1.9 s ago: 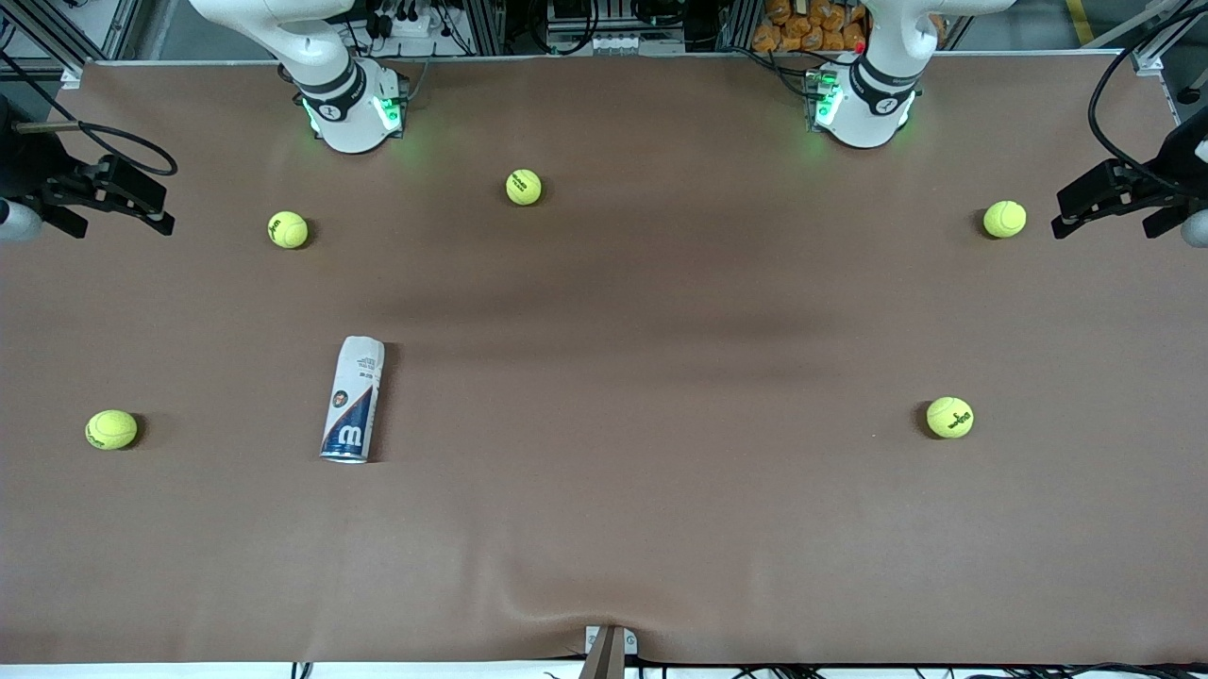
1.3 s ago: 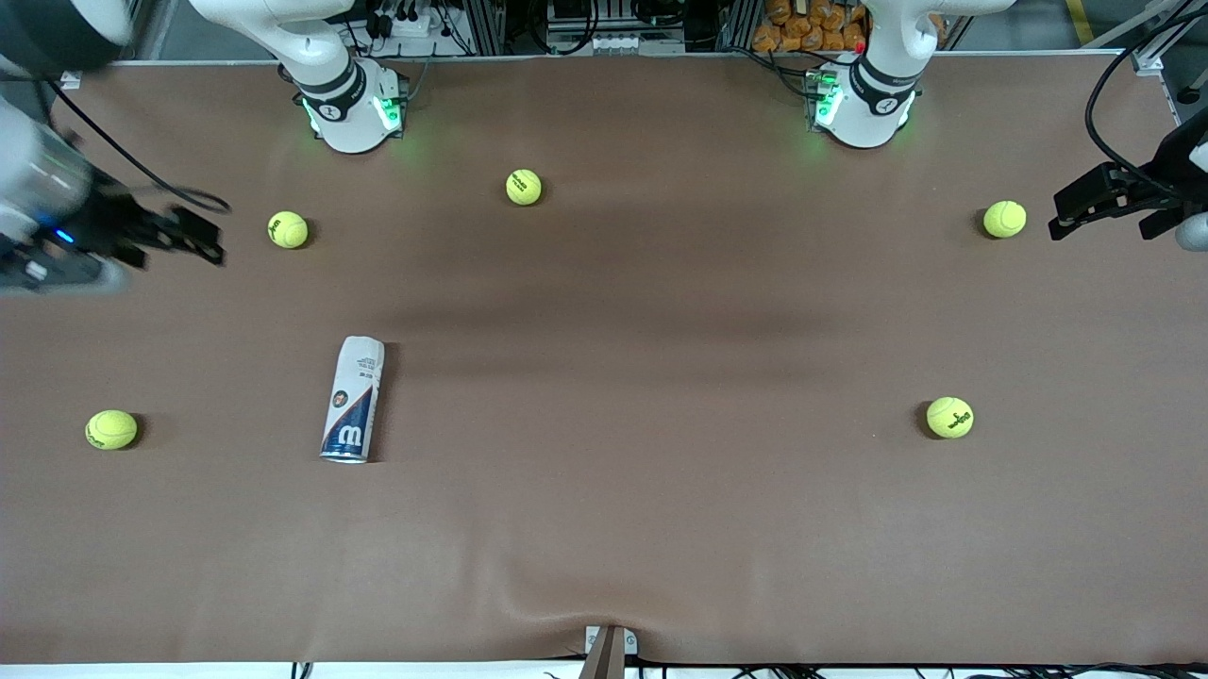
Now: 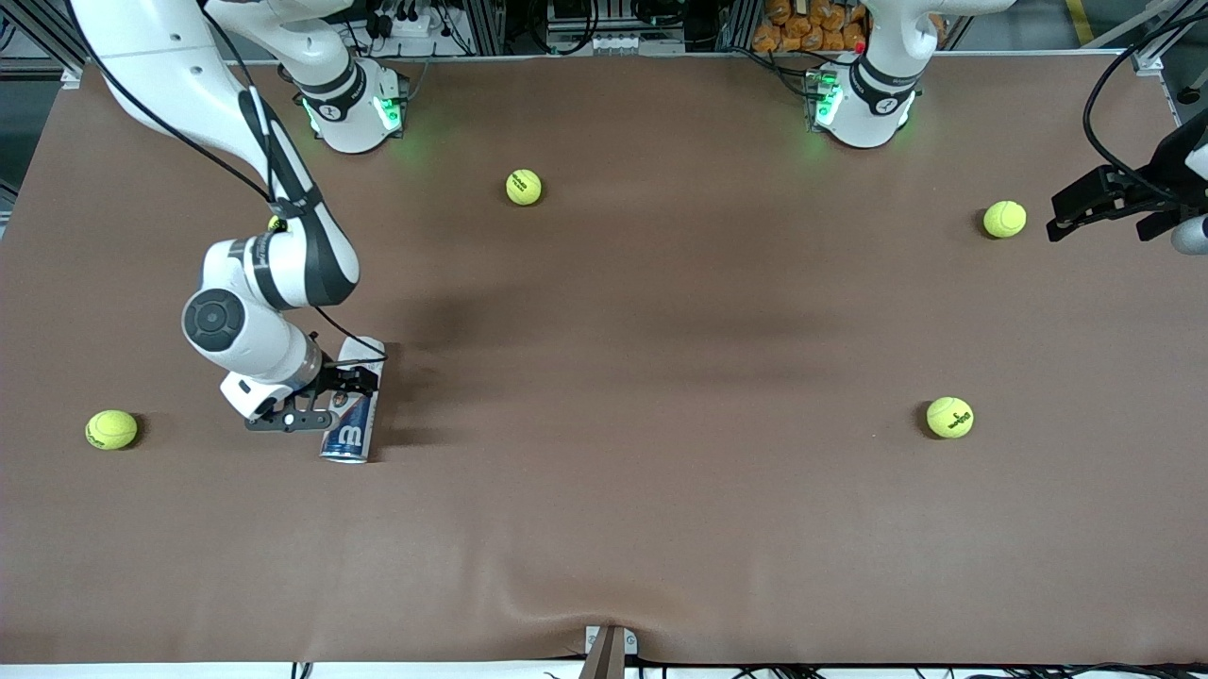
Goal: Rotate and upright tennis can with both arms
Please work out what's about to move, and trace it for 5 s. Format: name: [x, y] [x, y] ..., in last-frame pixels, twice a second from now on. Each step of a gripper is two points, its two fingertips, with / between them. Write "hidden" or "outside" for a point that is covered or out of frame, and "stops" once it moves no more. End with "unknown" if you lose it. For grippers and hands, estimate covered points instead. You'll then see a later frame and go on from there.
white and blue tennis ball can: [353, 400] [354, 401] [368, 408] [514, 387] [606, 347] [618, 348] stops
robot's left gripper: [1053, 235]/[1136, 234] [1053, 235]/[1136, 234] [1052, 236]/[1135, 234] [1049, 238]/[1132, 236] [1044, 240]/[1126, 239] [1016, 244]/[1091, 245] [982, 250]/[1050, 252] [930, 261]/[987, 266] [869, 299]/[913, 305] [834, 322]/[866, 330] [788, 327]/[812, 340]
robot's right gripper: [314, 393]/[366, 392] [328, 402]/[377, 399] [346, 415]/[381, 410] [495, 389]/[525, 370] [605, 372]/[610, 345] [622, 369]/[615, 340] [623, 374]/[615, 333] [545, 352]/[552, 302] [224, 349]/[292, 295] [76, 282]/[176, 263] [47, 263]/[129, 259]

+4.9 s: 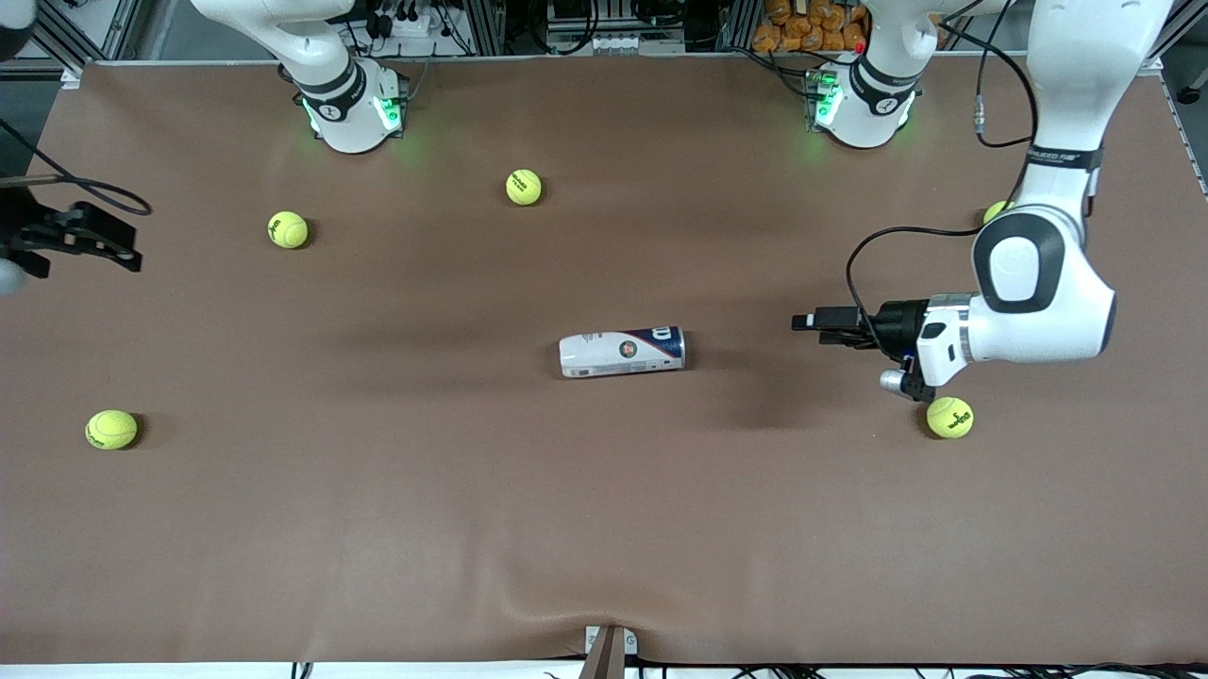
white and blue tennis ball can: [621, 349] [621, 349] [621, 349] [621, 349] [621, 349] [621, 348] [622, 332] [624, 311] [627, 294] [630, 277] [632, 276]
robot's left gripper: [793, 325]/[819, 337] [755, 328]/[774, 342] [709, 330]/[723, 341] [677, 327]/[692, 337] [667, 338]/[679, 344] [664, 346]/[665, 346] [651, 331]/[653, 331] [631, 291]/[633, 291] [617, 261]/[620, 260] stops
robot's right gripper: [51, 269]/[136, 264] [63, 239]/[142, 236] [57, 225]/[138, 222] [68, 229]/[148, 225] [79, 231]/[160, 225] stops

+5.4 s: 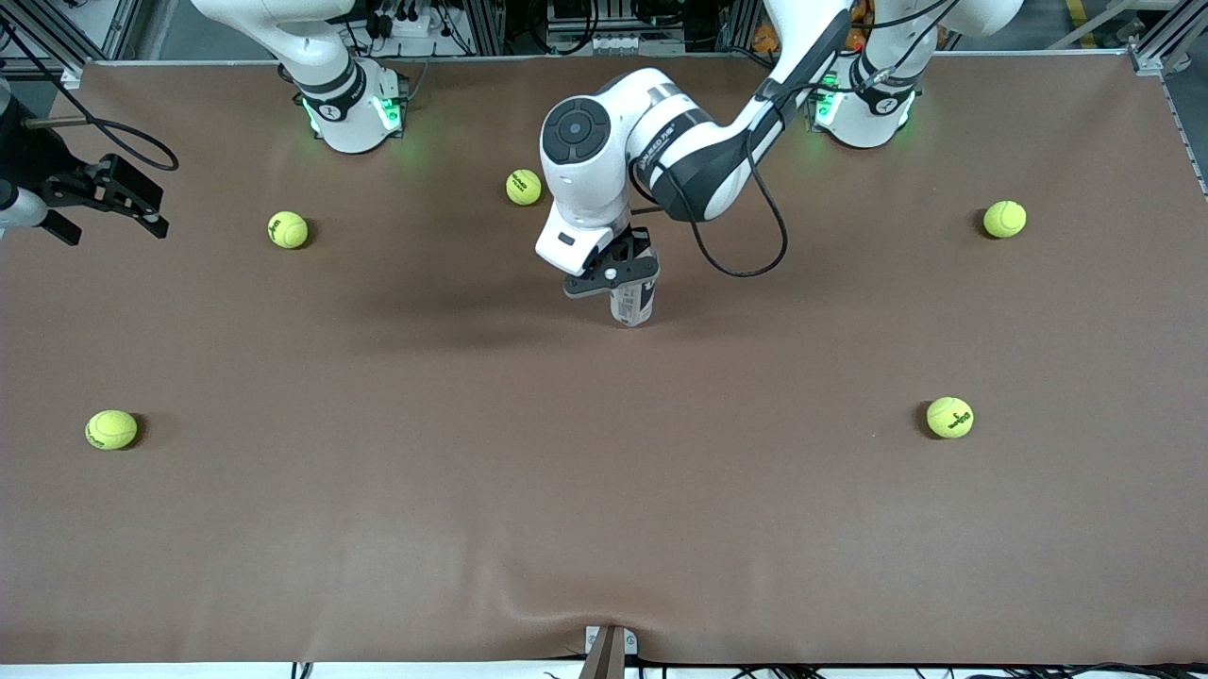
robot's left gripper: [607, 268]/[610, 267] [587, 275]/[623, 266] [571, 273]/[628, 260] [609, 298]/[669, 279] [678, 334]/[741, 315] [778, 331]/[847, 315] [897, 322]/[971, 314] [990, 247]/[1074, 239] [1044, 185]/[1134, 177] [1052, 200]/[1140, 197] [1047, 208]/[1132, 205]

